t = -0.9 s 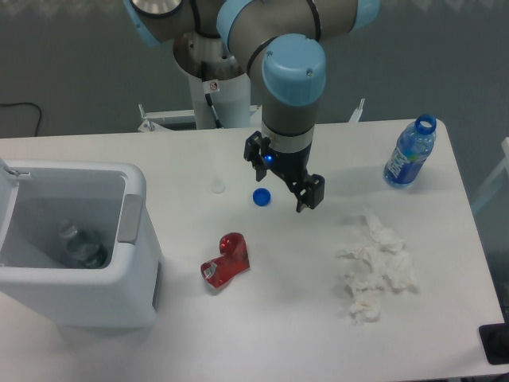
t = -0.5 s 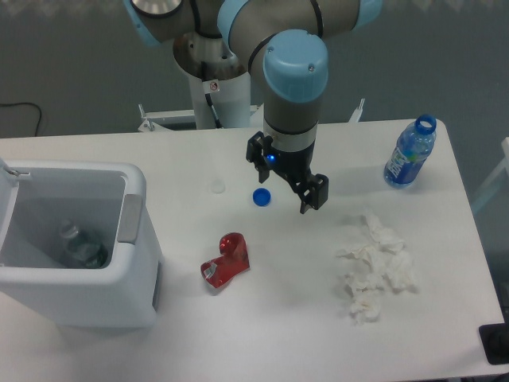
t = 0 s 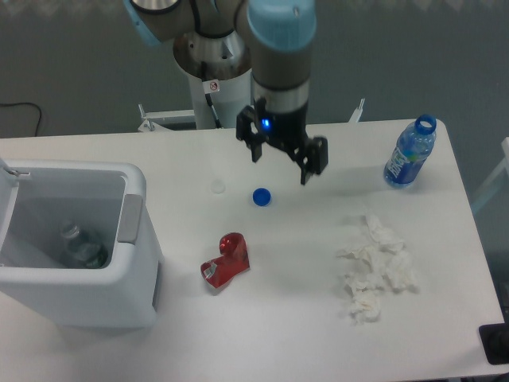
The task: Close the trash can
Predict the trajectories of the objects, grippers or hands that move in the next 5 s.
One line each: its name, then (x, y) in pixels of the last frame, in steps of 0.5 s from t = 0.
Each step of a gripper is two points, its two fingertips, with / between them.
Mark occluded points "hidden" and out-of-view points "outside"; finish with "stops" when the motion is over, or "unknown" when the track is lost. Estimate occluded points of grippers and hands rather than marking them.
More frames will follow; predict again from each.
gripper: (304, 179)/(259, 158) (285, 132)/(236, 118) (186, 109)/(148, 98) (75, 87)/(61, 81) outside outside outside outside outside outside outside

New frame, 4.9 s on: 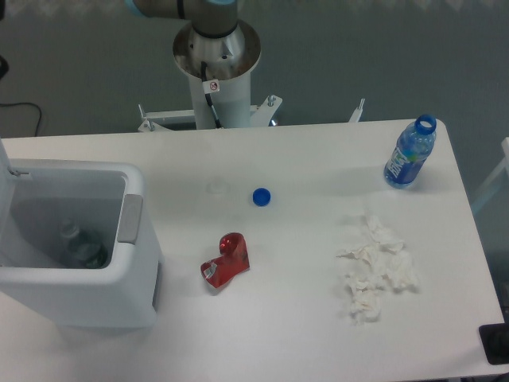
white trash can lid: (0, 185) (11, 192) (28, 201) (46, 210) (53, 215) (55, 218) stops
gripper: outside (8, 145)/(4, 143) (48, 165)/(44, 164) (86, 194)/(82, 192) (95, 208)/(91, 207) (106, 222)/(102, 221) (111, 223)/(108, 222) (107, 219)/(84, 210) (224, 210)/(161, 196) (345, 193)/(290, 187) (394, 195)/(346, 180)

